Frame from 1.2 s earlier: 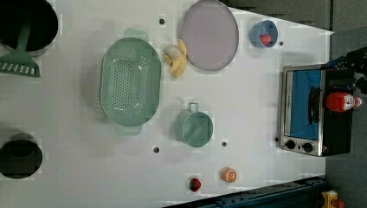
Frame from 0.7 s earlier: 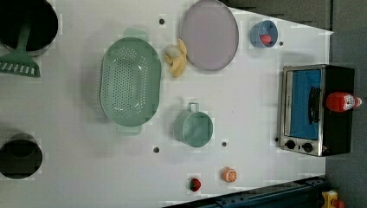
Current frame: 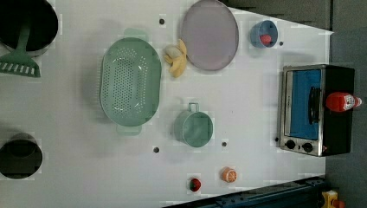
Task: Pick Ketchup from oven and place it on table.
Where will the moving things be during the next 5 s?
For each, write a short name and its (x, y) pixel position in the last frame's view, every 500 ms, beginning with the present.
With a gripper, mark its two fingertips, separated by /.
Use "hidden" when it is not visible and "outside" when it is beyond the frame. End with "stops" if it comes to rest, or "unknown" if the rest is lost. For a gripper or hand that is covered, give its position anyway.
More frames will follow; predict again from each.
red ketchup bottle: (342, 102) (342, 102) (342, 102) (342, 102) (344, 101) (353, 100) (358, 88) (347, 74) (309, 87) (271, 100) (248, 107)
black robot gripper: outside outside outside outside (348, 90)/(348, 112) outside outside outside outside outside (251, 102)/(265, 110)

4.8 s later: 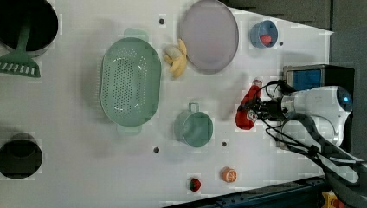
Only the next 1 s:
black robot gripper: (240, 107)/(255, 113) (266, 93)/(279, 106) (292, 79)/(304, 99)

